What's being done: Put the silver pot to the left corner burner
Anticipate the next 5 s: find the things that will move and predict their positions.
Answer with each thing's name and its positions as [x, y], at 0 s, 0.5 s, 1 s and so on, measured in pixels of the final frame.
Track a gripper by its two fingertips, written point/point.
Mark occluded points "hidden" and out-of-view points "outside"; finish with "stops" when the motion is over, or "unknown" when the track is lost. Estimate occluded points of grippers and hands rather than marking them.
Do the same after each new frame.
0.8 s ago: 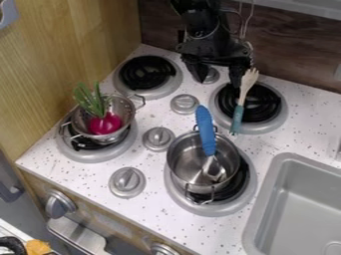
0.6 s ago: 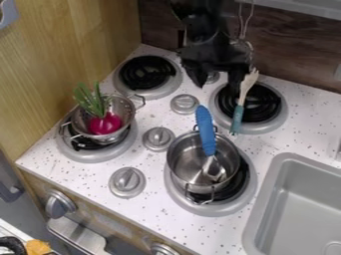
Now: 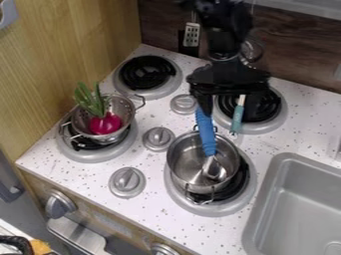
silver pot: [203, 163] [203, 163] [203, 163] [203, 163] [202, 161] [198, 153] [191, 127] [184, 99] [183, 86] [180, 85] [176, 84]
blue-handled spoon: [209, 145] [209, 145] [209, 145] [209, 145] [208, 145] [206, 136] [202, 110] [199, 86] [201, 73] [199, 73] [196, 73]
black robot gripper: [208, 115]/[251, 114] [211, 136]/[252, 133] [230, 151]/[267, 145] [222, 165]/[267, 161] [227, 168]/[249, 166] [226, 160]/[234, 161] [217, 133]/[224, 137] [206, 109]/[211, 112] [201, 97]/[206, 100] [196, 98]/[200, 100] [190, 99]/[194, 101]

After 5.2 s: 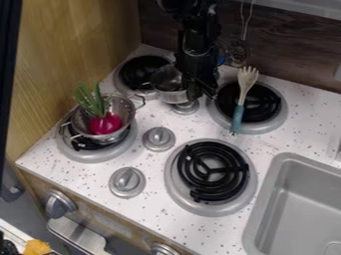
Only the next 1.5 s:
silver pot: [175, 83] [161, 76] [149, 73] [143, 72]
blue-handled spoon: [194, 72] [182, 64] [168, 61] [160, 63]
black robot gripper: [188, 99]/[192, 102] [176, 91]/[180, 94] [164, 87]/[167, 89] [159, 86]/[162, 89]

